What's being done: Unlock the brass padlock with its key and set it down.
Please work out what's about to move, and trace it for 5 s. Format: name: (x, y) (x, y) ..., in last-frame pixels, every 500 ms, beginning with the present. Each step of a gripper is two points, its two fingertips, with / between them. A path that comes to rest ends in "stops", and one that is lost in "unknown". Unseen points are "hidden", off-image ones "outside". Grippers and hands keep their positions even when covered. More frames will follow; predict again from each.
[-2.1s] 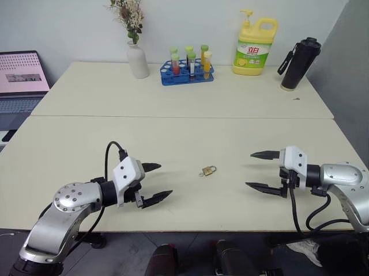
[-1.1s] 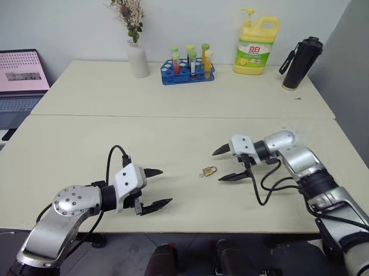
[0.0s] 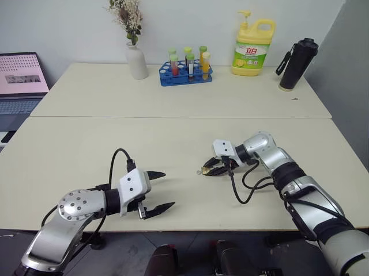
brass padlock: (208, 170) (229, 163) (226, 154) (225, 150) stops
small silver key: (199, 172) (219, 163) (217, 154) (216, 150) (217, 150) (217, 150) (216, 152) (217, 151) (216, 151) (216, 151) hidden
left gripper: (166, 174)/(176, 202) (180, 152)/(191, 175) (198, 142)/(207, 165) (208, 143)/(214, 158) (212, 146)/(215, 154) (215, 148)/(217, 153) (217, 151)/(217, 153) (219, 150)/(220, 157) (218, 145)/(222, 159) (216, 142)/(224, 157) (221, 148)/(224, 156)
right gripper: (204, 166)/(205, 175) (224, 158)/(224, 167) (223, 148)/(223, 158) (222, 144)/(222, 154) stops

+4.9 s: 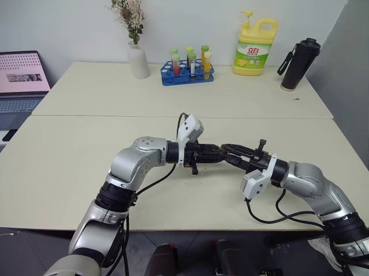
brass padlock: (225, 151) (225, 150) (224, 151) (223, 156) (222, 161) (221, 163) (219, 165) (219, 166) stops
left gripper: (221, 148)/(224, 157) (221, 148)/(224, 154) (219, 150)/(222, 155) (218, 153)/(222, 159) (216, 158)/(221, 165) (215, 160)/(219, 167) (214, 162)/(218, 169) (213, 163)/(217, 170) stops
right gripper: (221, 145)/(223, 156) (223, 144)/(221, 158) (235, 158)/(232, 178) (227, 152)/(228, 155) (226, 152)/(227, 154) (228, 153)/(228, 155) (229, 154)/(230, 156) (229, 156)/(229, 158) (226, 161)/(227, 164) (224, 167)/(224, 169) (224, 170)/(224, 173)

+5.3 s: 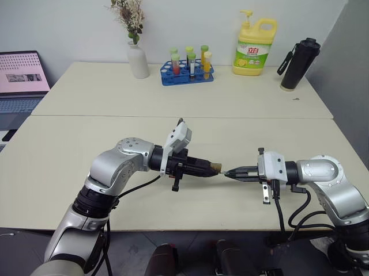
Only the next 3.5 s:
brass padlock: (219, 170) (218, 170) (216, 172) (211, 178) (210, 180) (210, 175) (211, 173) (212, 173)
left gripper: (214, 165)/(218, 172) (213, 165)/(217, 172) (211, 167)/(215, 174) (207, 175)/(211, 180) (206, 177)/(210, 182) (201, 160)/(209, 173) (186, 157)/(195, 180) (175, 164)/(182, 191)
right gripper: (225, 172)/(225, 175) (225, 173)/(224, 176) (229, 179)/(229, 181) (230, 171)/(229, 191) (230, 168)/(228, 199) (232, 171)/(230, 203) (236, 167)/(234, 197) (239, 162)/(236, 191)

